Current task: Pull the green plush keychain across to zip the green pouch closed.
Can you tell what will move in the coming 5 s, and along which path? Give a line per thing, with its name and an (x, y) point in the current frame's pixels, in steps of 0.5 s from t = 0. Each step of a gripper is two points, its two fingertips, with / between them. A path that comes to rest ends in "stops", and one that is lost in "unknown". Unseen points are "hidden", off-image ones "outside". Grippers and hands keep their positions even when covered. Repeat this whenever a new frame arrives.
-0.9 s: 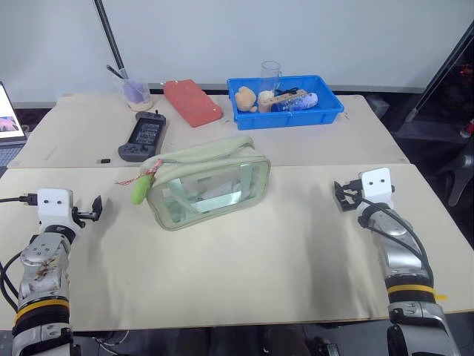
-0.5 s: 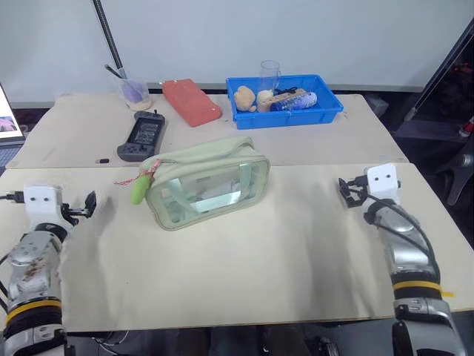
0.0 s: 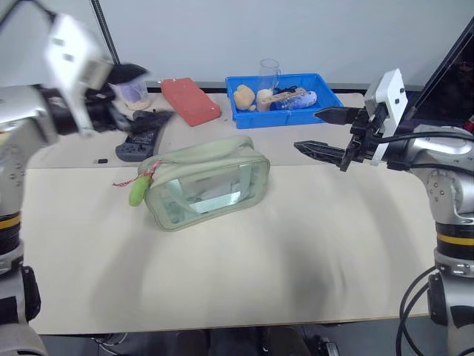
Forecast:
green pouch with clear window: (206, 183) (206, 182) (203, 177) (210, 171) (211, 181) (209, 184) stops
green plush keychain: (139, 190) (137, 187) (124, 171) (125, 159) (130, 166) hidden hidden (135, 174) (137, 165) (181, 155) (190, 153)
left gripper: (175, 113)/(150, 72) (195, 159)/(185, 134) (197, 171)/(195, 160) (199, 164)/(196, 156) (199, 175)/(201, 161) (223, 190)/(226, 144) (191, 192)/(184, 150) (144, 191)/(123, 163) (140, 172)/(132, 162) (179, 165)/(174, 158) (180, 168)/(175, 162)
right gripper: (293, 145)/(313, 114) (282, 148)/(301, 112) (275, 152)/(293, 114) (274, 162)/(290, 125) (272, 165)/(286, 129) (257, 193)/(267, 159) (257, 193)/(264, 171) (261, 184)/(266, 177) (260, 183)/(265, 177) stops

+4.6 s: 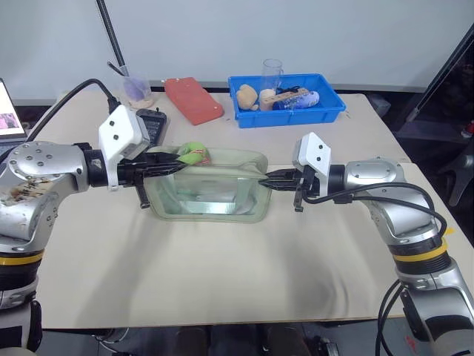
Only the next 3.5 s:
green plush keychain: (192, 154) (190, 152) (188, 151) (187, 151) (187, 152) (184, 150) (226, 148) (299, 157)
left gripper: (189, 164)/(184, 157) (178, 169)/(173, 163) (167, 175)/(162, 169) (158, 179)/(153, 174) stops
right gripper: (258, 182)/(263, 175) (257, 181)/(263, 173) (257, 181)/(263, 171) (256, 179)/(261, 161) (191, 182)/(196, 142) (178, 164)/(184, 149) (222, 153)/(228, 145) (297, 155)/(303, 150)

